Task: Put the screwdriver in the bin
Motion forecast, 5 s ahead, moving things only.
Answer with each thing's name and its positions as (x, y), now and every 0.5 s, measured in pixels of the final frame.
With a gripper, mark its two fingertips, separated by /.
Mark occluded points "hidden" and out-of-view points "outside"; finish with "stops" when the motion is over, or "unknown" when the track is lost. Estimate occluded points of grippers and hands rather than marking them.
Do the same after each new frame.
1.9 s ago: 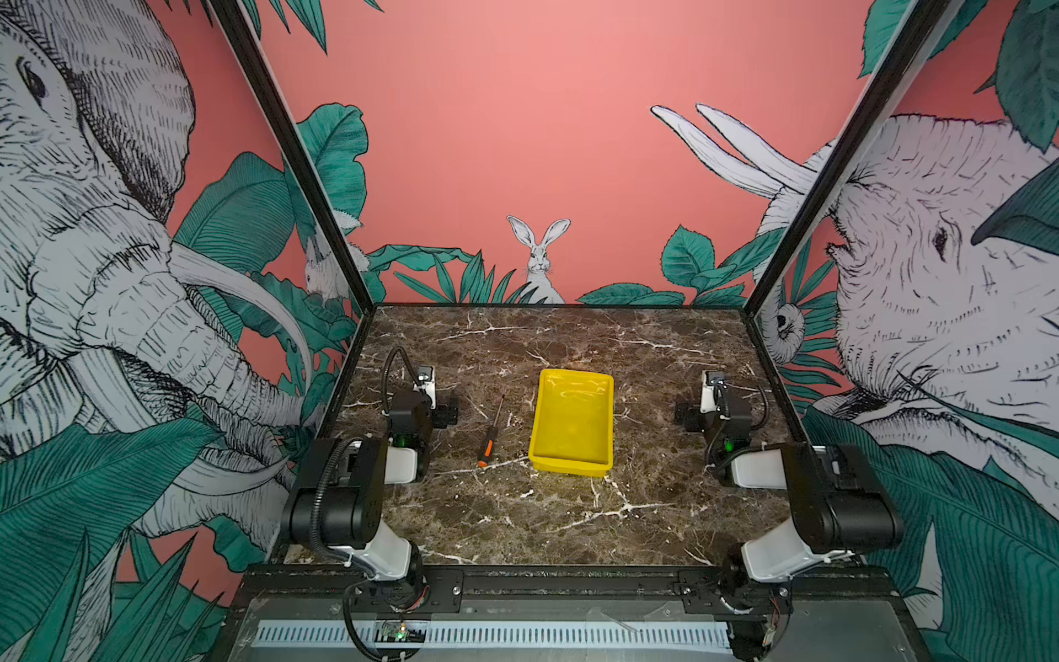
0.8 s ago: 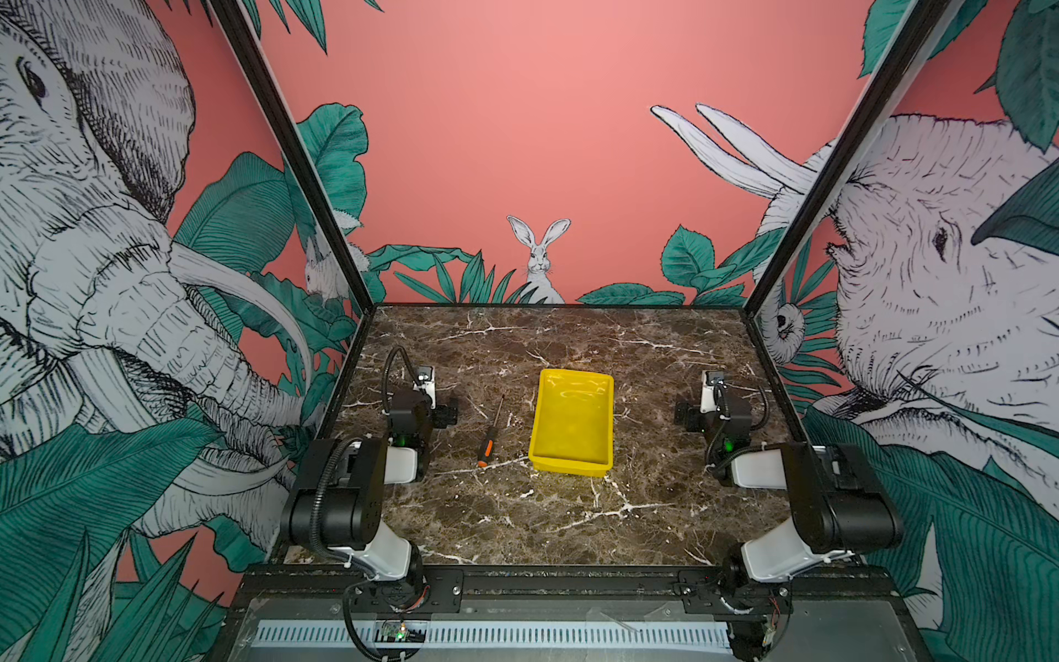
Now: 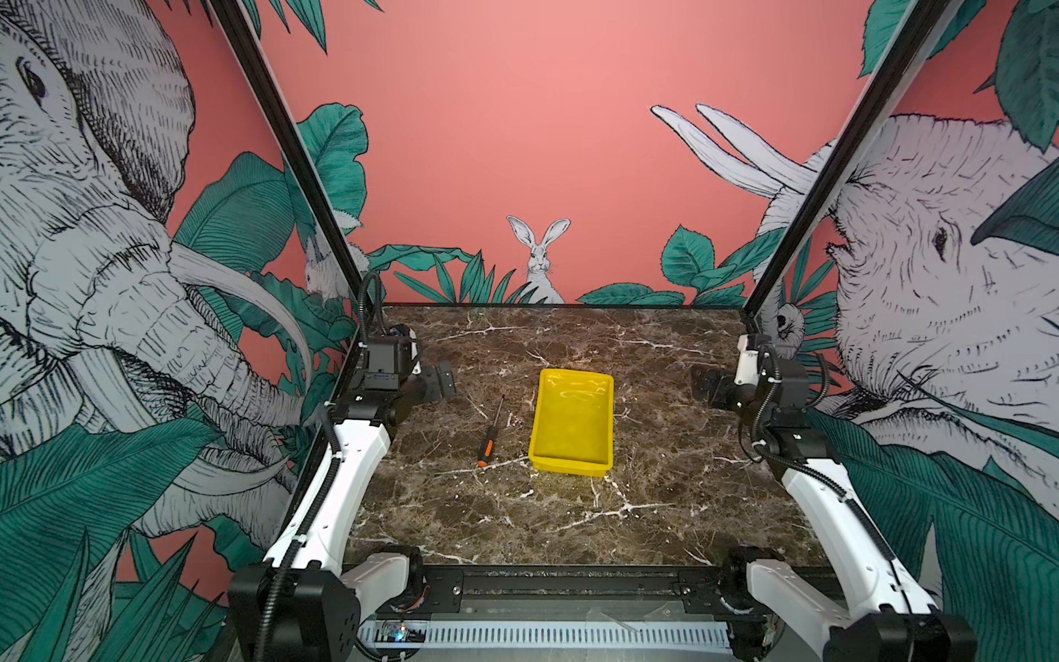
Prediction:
orange and black screwdriver: (490, 437) (490, 437) (490, 437) (490, 437) (490, 437) (490, 437) (507, 416) (554, 415) (569, 422) stops
robot's left gripper: (410, 384)/(451, 374) (452, 431)/(492, 426) (470, 446)/(502, 446) (474, 445)/(497, 445) (481, 444)/(494, 444) (484, 444)/(494, 444) (488, 421)/(499, 421) (553, 417)/(564, 420) (558, 430)/(568, 433) (565, 435)/(575, 438) (563, 433)/(579, 437)
robot's right gripper: (692, 370)/(730, 378) (671, 420)/(704, 428) (669, 446)/(700, 453) stops

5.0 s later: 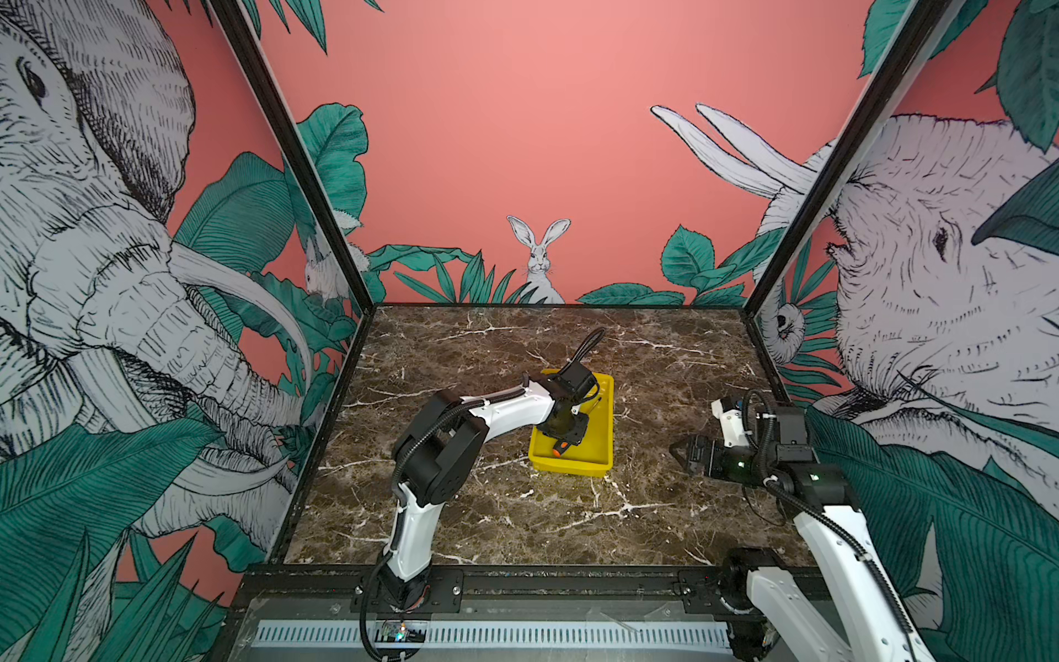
robot's left gripper: (563, 433)/(579, 437) (567, 415)/(594, 422) (561, 371)/(600, 387) (498, 359)/(538, 370) (460, 379)/(503, 388) (408, 381)/(451, 378) (412, 384)/(453, 385) (408, 388)/(449, 390) (404, 395)/(445, 396) (409, 392)/(449, 393) (417, 393)/(454, 396)
robot's right gripper: (671, 448)/(703, 456) (671, 448)/(704, 456) (671, 448)/(704, 456) (672, 433)/(705, 441) (663, 404)/(693, 410) (653, 397)/(688, 395) (654, 392)/(691, 384) (653, 396)/(689, 387) (663, 388)/(702, 383) (675, 393)/(716, 391) (679, 400)/(720, 400)

